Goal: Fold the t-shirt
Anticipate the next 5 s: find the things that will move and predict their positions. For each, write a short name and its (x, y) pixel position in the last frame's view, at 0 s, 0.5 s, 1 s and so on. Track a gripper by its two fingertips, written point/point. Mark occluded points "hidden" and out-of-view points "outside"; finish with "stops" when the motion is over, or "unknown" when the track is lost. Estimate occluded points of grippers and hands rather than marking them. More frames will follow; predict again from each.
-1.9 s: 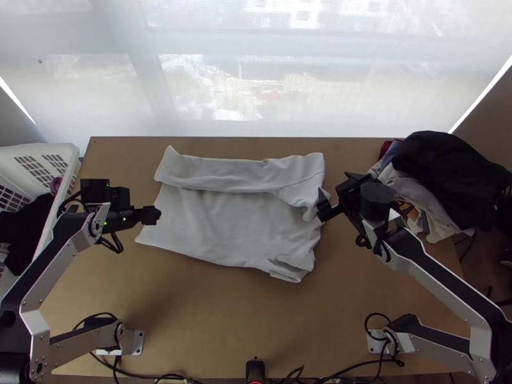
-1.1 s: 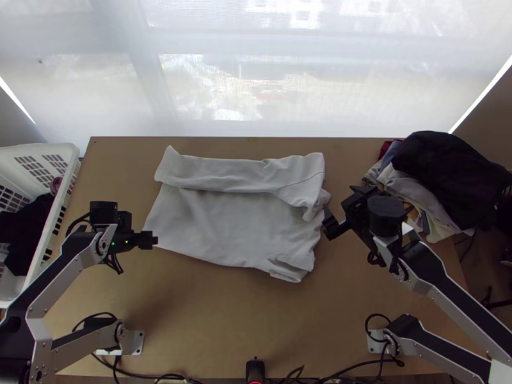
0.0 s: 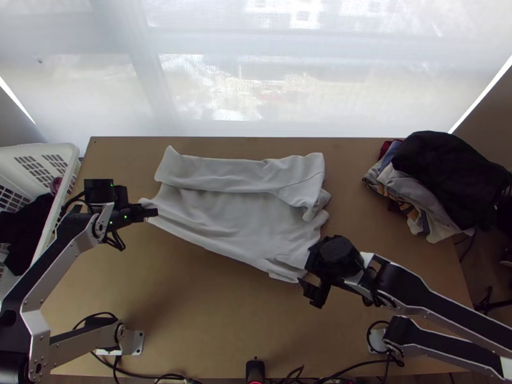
white t-shirt: (243, 207) (247, 204) (248, 203) (248, 203) (248, 203) (244, 202) (241, 202) (239, 203) (241, 211) (244, 218) (246, 218)
robot's left gripper: (143, 210)/(144, 210) (146, 184)/(147, 184) (150, 180)/(150, 180) (150, 181)/(151, 181) (150, 182)/(150, 182) (144, 187)/(145, 187) (132, 200)/(133, 200) (123, 212)/(124, 212) (115, 228)/(116, 228) (112, 243)/(113, 242) (122, 218)/(123, 218)
robot's right gripper: (295, 280)/(306, 250) (277, 306)/(283, 276) (265, 301)/(271, 275) (266, 288)/(273, 267) (269, 272)/(269, 270) (277, 264)/(277, 264) (291, 243)/(291, 242) (306, 235)/(306, 234) (321, 238)/(321, 237) (333, 246)/(333, 246) (322, 223)/(323, 222)

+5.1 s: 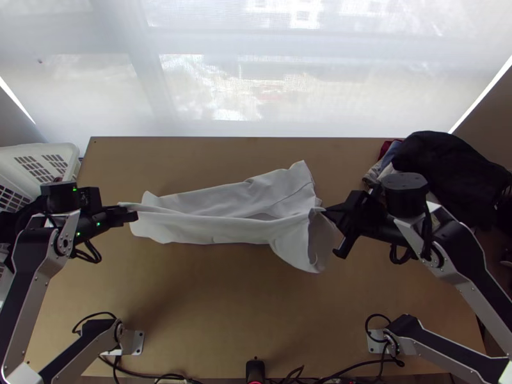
white t-shirt: (246, 218) (238, 208) (238, 205) (238, 205) (238, 206) (238, 206) (238, 206) (239, 206) (239, 206) (238, 200) (246, 196)
robot's left gripper: (125, 211)/(126, 211) (136, 188)/(137, 188) (145, 185)/(146, 185) (144, 192)/(158, 190) (134, 203)/(157, 201) (139, 208)/(161, 206) (144, 207)/(166, 205) (152, 211)/(169, 210) (167, 213)/(168, 212) (173, 181)/(174, 181) (198, 165)/(200, 165)
robot's right gripper: (320, 212)/(320, 212) (312, 171)/(312, 170) (304, 161)/(304, 160) (303, 166)/(316, 154) (301, 151)/(322, 133) (273, 200)/(289, 177) (267, 223)/(281, 200) (266, 227)/(280, 205) (268, 228)/(281, 207) (270, 229)/(283, 208) (277, 194)/(295, 171)

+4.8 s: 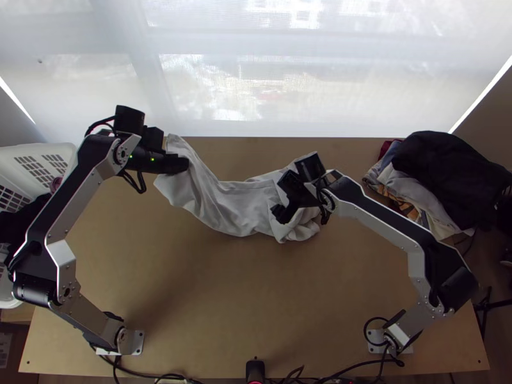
white t-shirt: (239, 196) (257, 197) (270, 198) (275, 200) (277, 202) stops
robot's left gripper: (186, 169)/(187, 169) (225, 163)/(227, 163) (267, 168)/(268, 169) (287, 180)/(289, 181) (283, 186)/(301, 196) (210, 174)/(231, 180) (194, 189)/(215, 194) (210, 189)/(230, 195) (232, 193)/(251, 201) (236, 197)/(255, 206) (238, 197)/(257, 206)
robot's right gripper: (268, 209)/(284, 187) (299, 185)/(320, 162) (322, 187)/(346, 167) (326, 192)/(350, 172) (324, 196)/(347, 176) (279, 192)/(297, 169) (261, 204)/(276, 183) (300, 220)/(318, 200) (311, 210)/(333, 191) (281, 199)/(300, 180) (306, 214)/(326, 197)

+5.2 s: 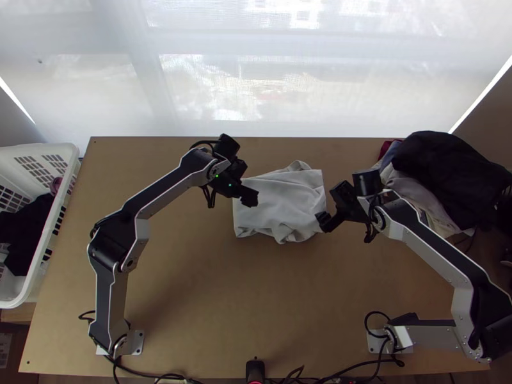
white t-shirt: (280, 203) (280, 203) (279, 203) (280, 202) (280, 202) (280, 198) (291, 197) (315, 162) (414, 129) (498, 136) (500, 159)
robot's left gripper: (239, 198)/(258, 207) (238, 202)/(257, 211) (236, 205)/(255, 213) (236, 205)/(255, 214) (236, 204)/(255, 213) (237, 206)/(256, 215) (232, 195)/(251, 205) (191, 173)/(214, 180) (160, 184)/(184, 188) (153, 194)/(177, 198) (147, 200)/(172, 203)
robot's right gripper: (312, 216)/(333, 198) (290, 219)/(307, 194) (263, 235)/(272, 206) (258, 244)/(263, 217) (265, 228)/(271, 203) (268, 218)/(273, 200) (274, 198)/(275, 194) (306, 148)/(309, 144) (419, 104)/(426, 102) outside outside

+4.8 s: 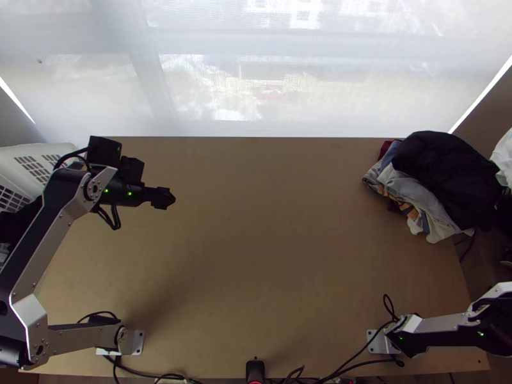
white t-shirt: (507, 160) (488, 158) (469, 161) (465, 165) (462, 166) (460, 167) (458, 170) (459, 170) (462, 168) stops
robot's left gripper: (151, 198)/(176, 202) (142, 204)/(167, 207) (140, 208)/(164, 210) (140, 210)/(165, 211) (141, 210)/(166, 212) (141, 211)/(166, 213) (140, 219)/(165, 220) (138, 222)/(163, 223) (134, 214)/(159, 216) (112, 211)/(142, 217) (105, 234)/(136, 239)
robot's right gripper: outside (483, 142)/(488, 141) (447, 148)/(452, 148) (431, 161)/(464, 159) (449, 132)/(489, 129) (439, 125)/(474, 124) (417, 160)/(446, 160) (418, 163)/(448, 162) (435, 116)/(472, 115) (396, 148)/(434, 145) (388, 214)/(427, 209)

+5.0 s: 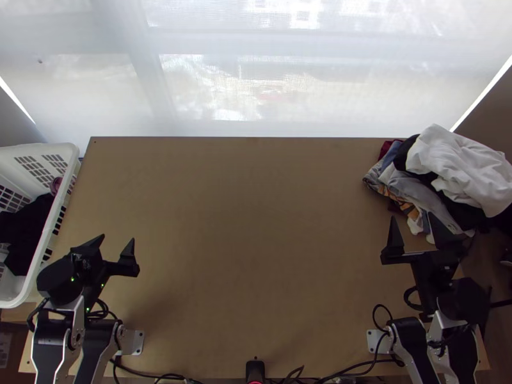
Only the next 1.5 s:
robot's left gripper: (105, 234)/(136, 239) (94, 244)/(125, 243) (84, 247)/(117, 245) (89, 250)/(121, 247)
robot's right gripper: (388, 214)/(427, 209) (378, 227)/(411, 225) (368, 236)/(397, 236) (367, 237)/(396, 238)

